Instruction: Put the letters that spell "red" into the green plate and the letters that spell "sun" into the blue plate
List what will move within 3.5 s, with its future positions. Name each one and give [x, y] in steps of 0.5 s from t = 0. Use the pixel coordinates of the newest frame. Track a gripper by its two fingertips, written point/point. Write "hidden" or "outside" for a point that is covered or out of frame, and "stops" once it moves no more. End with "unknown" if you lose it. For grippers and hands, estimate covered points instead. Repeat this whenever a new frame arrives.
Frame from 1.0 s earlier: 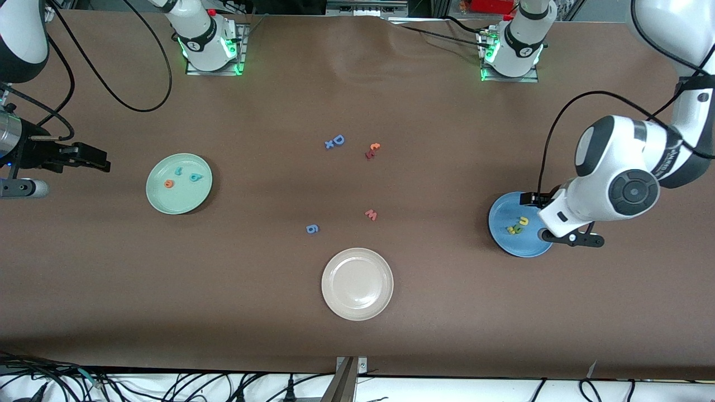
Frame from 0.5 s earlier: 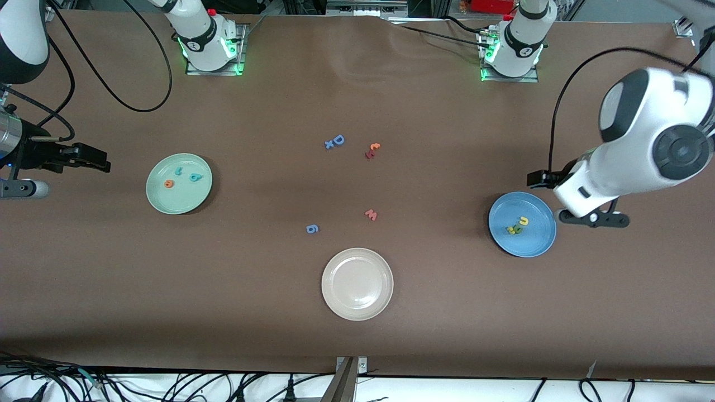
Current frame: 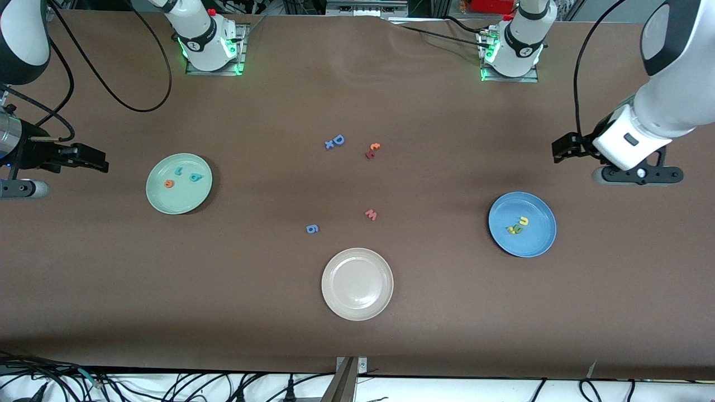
robot's left gripper: [555, 159]/[597, 160] [574, 144]/[616, 144] [572, 133]/[616, 134] [570, 140]/[612, 140] [572, 140]/[615, 142] stops

